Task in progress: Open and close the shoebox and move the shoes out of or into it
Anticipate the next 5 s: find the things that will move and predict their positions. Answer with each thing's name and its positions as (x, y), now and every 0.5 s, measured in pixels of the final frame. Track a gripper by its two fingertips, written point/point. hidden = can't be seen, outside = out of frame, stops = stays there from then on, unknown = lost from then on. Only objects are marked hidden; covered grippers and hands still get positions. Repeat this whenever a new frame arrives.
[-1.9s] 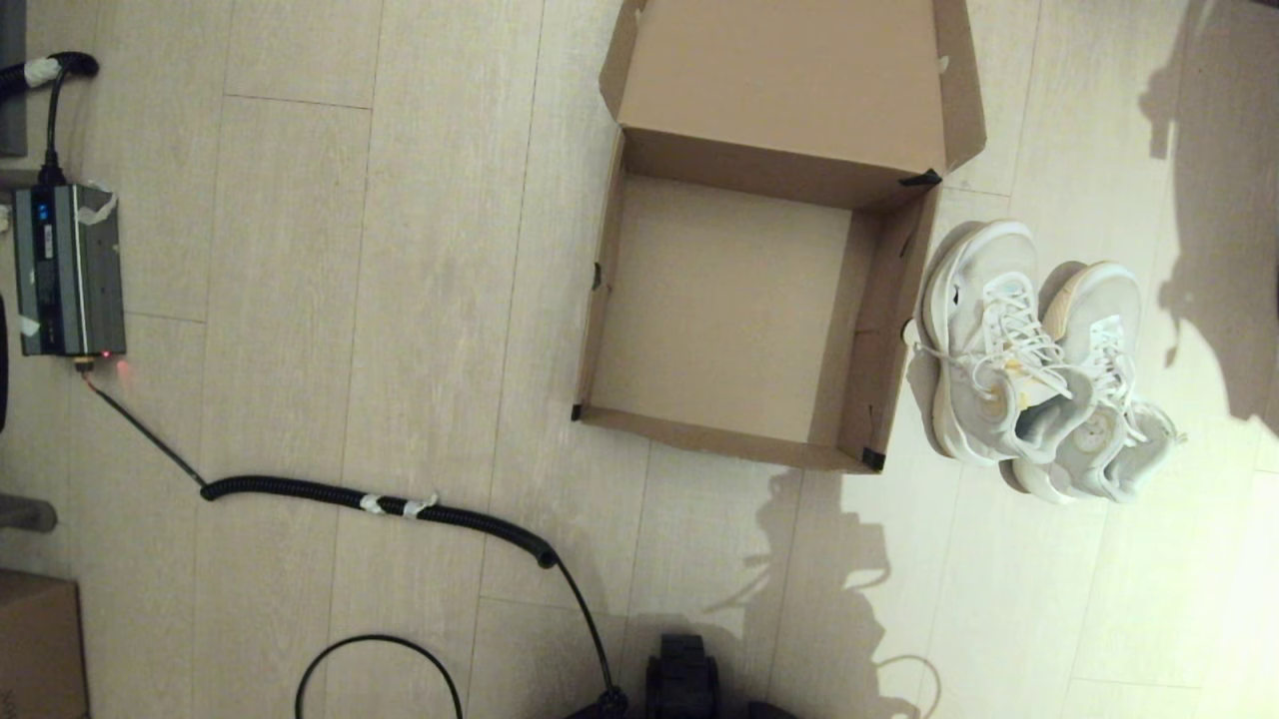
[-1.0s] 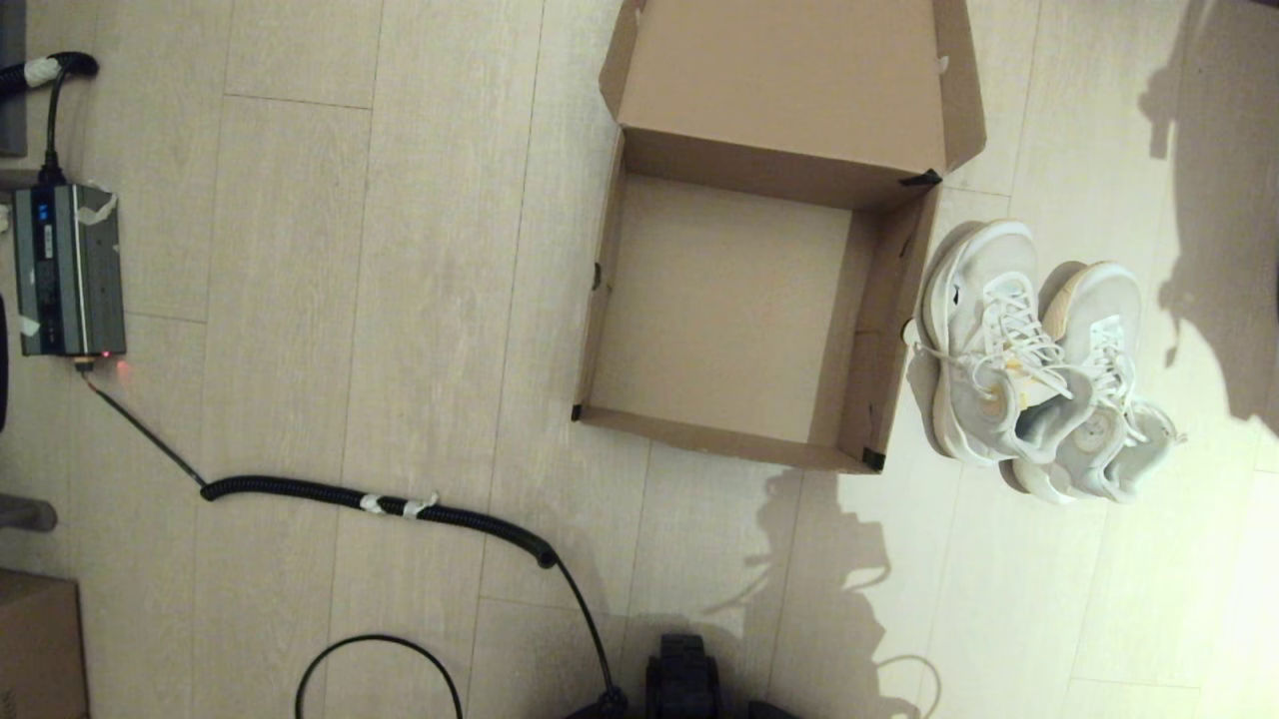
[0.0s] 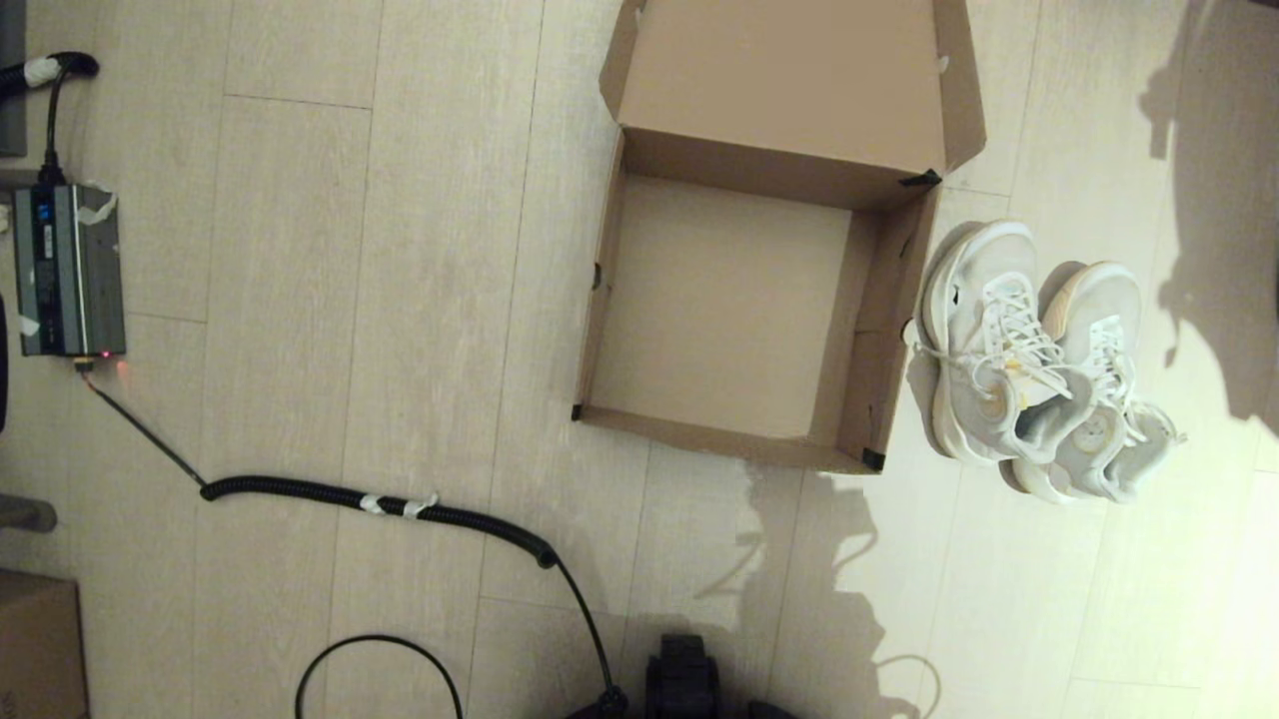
white sneaker: (1089, 385) (1089, 385) (1089, 385) (1089, 385) (1089, 385) (1087, 385) (1087, 385) (1092, 386) (1096, 387) (1117, 379) (1221, 294)
robot's right gripper: outside outside (1255, 379)/(1261, 380) (1152, 405)/(1156, 406) (1099, 416)/(1158, 425) (1072, 425)/(1163, 445) (1035, 436)/(1130, 461) (1012, 440)/(1107, 469) (1041, 461)/(1065, 469) (1063, 447)/(1075, 451) (1181, 400)/(1198, 404)

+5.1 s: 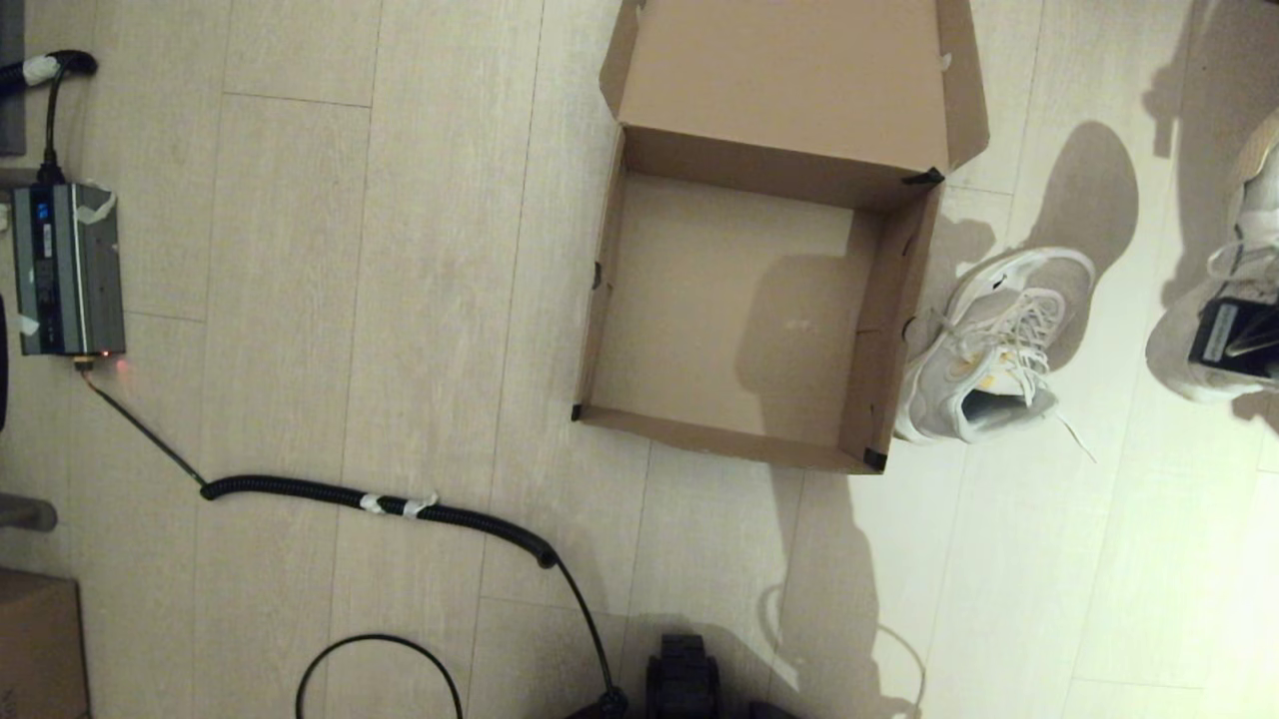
white sneaker: (1255, 264) (1242, 227) (1209, 269) (1117, 305) (1004, 332) (884, 334) (871, 316) (847, 317) (822, 320) (797, 323) (795, 324)
robot's right gripper: (1211, 348)/(1229, 352) (1225, 295)/(1242, 300) (1258, 317)/(1265, 325) (1218, 367)/(1215, 372) (1039, 423)/(1041, 421) (884, 423)/(890, 419) (863, 403)/(871, 398) (846, 414)/(863, 403) (835, 414)/(886, 385) (908, 383)/(979, 362) (1044, 430)/(1048, 430)

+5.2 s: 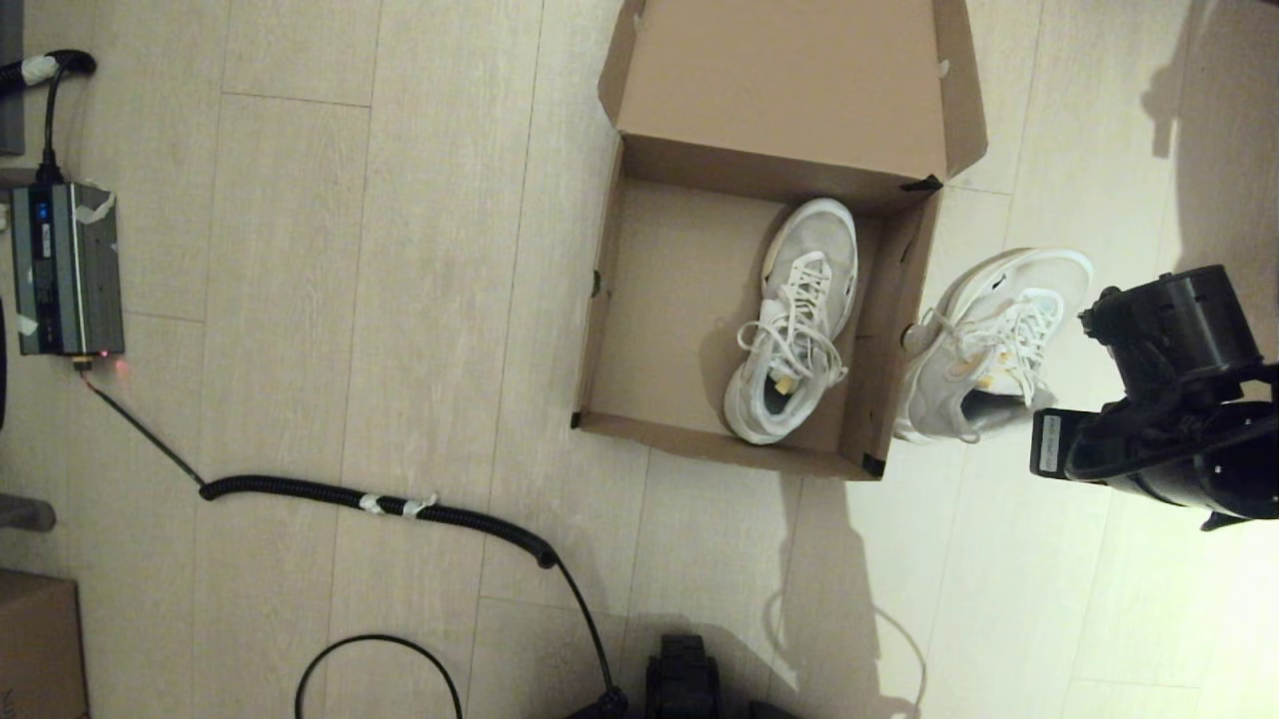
white sneaker: (993, 346) (993, 346) (993, 346) (993, 346) (989, 346) (984, 341) (1015, 239) (1077, 69) (981, 86) (872, 158) (763, 231)
robot's right gripper: (1061, 448)/(1066, 449) (1018, 416)/(1070, 437) (993, 434)/(1082, 471) (973, 414)/(1068, 460) (975, 415)/(1048, 459) (1006, 430)/(1013, 433) (1070, 287)/(1078, 290) (1187, 85)/(1198, 87) (1081, 108)/(1091, 111) (920, 150)/(926, 158) (789, 236)/(796, 242)

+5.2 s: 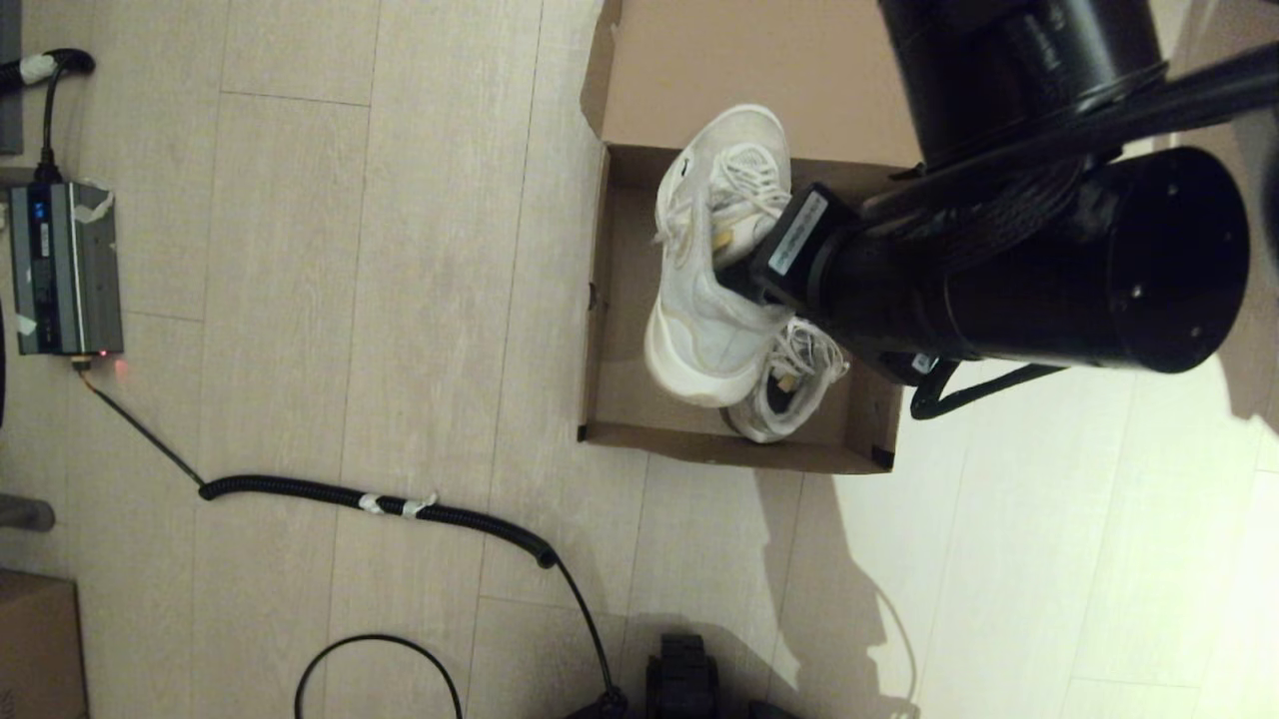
brown cardboard shoebox: (761, 228) (761, 228) (761, 228) (761, 231) (761, 232) (761, 232) (761, 232) (761, 232) (761, 233) (780, 244) (801, 266)
white sneaker: (793, 322) (793, 322) (794, 322) (795, 323) (795, 324) (795, 324) (795, 324) (795, 324) (795, 325) (803, 352) (814, 381)
white sneaker: (719, 260) (699, 310) (679, 314) (677, 314) (675, 314) (675, 314) (675, 314) (675, 314) (675, 315) (686, 335) (698, 358)
robot's right gripper: (763, 295)/(771, 301) (732, 370)/(740, 374) (707, 356)/(719, 361) (695, 343)/(770, 368) (795, 292)/(883, 314) (865, 354)/(869, 355) (866, 435)/(869, 436) (854, 448)/(857, 448) (841, 462)/(844, 463) (855, 507)/(858, 507) (881, 548)/(884, 549)

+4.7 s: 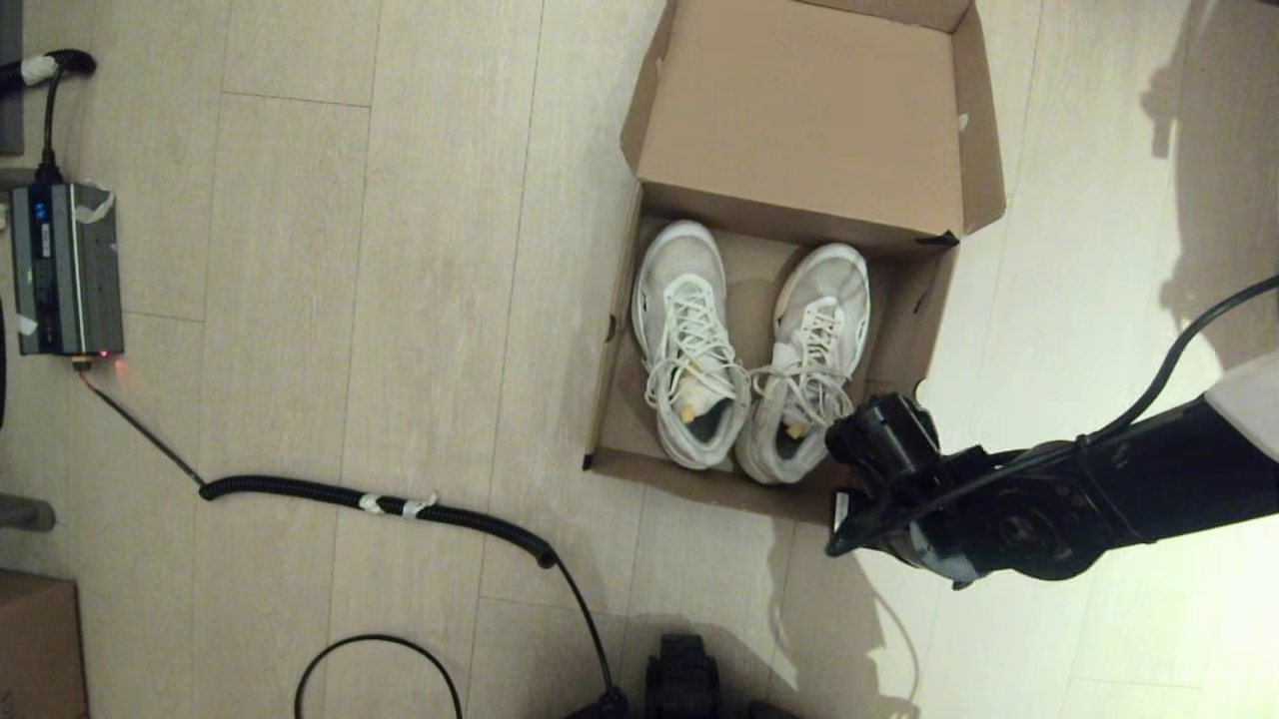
brown cardboard shoebox: (789, 250) (804, 271) stops
white sneaker: (807, 365) (816, 388) stops
white sneaker: (691, 346) (700, 364) stops
robot's right gripper: (867, 525)/(870, 525) (890, 563)/(893, 563) (897, 513)/(900, 514) (924, 394)/(928, 395) (784, 333)/(787, 335) (705, 425)/(708, 426) (659, 496)/(662, 497) (657, 542)/(660, 542) (647, 560)/(650, 560) (641, 517)/(644, 518) (628, 487)/(631, 487)

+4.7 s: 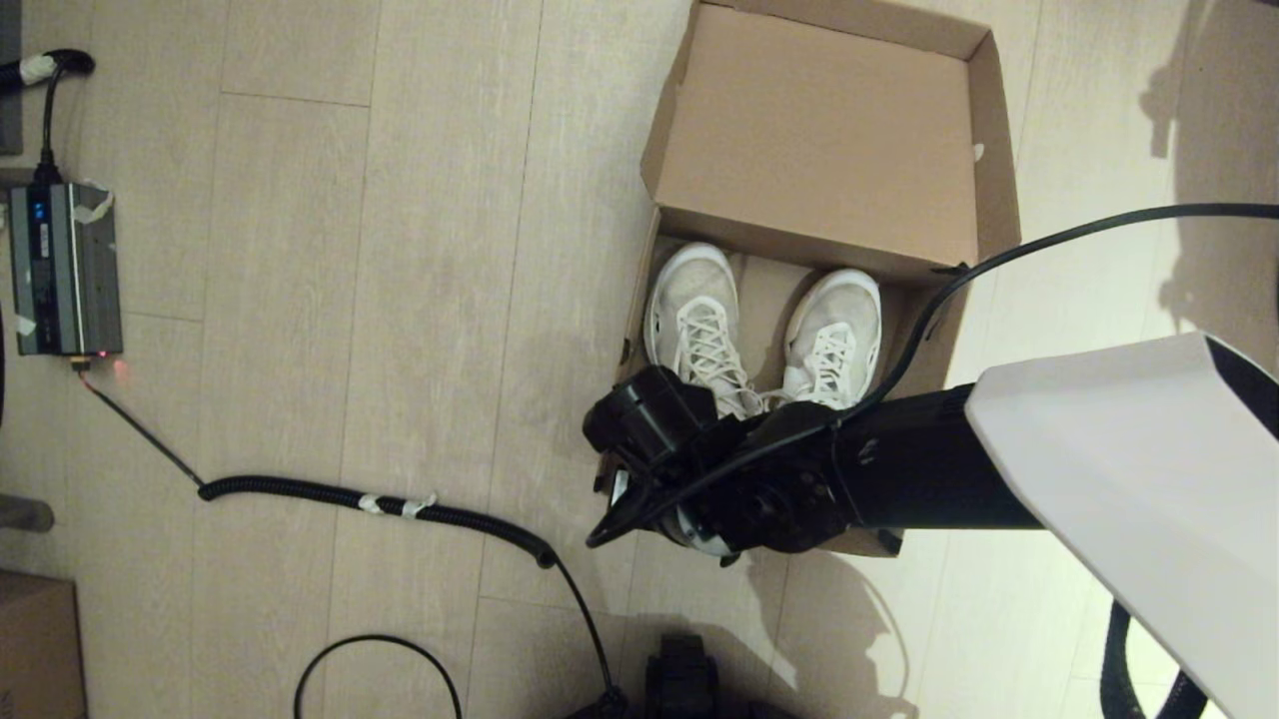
robot's left gripper: outside outside outside outside outside outside outside outside outside (68, 574)/(73, 574) (344, 216)/(347, 215)
robot's right gripper: (644, 506)/(647, 506) (624, 488)/(627, 488) (621, 523)/(623, 523) (684, 467)/(687, 467) (887, 302)/(891, 302) (1040, 272)/(1044, 272) (1018, 225)/(1022, 226) (1037, 181)/(1041, 180) (1055, 211)/(1059, 210) (1022, 150)/(1026, 149) (1065, 103)/(1069, 102)

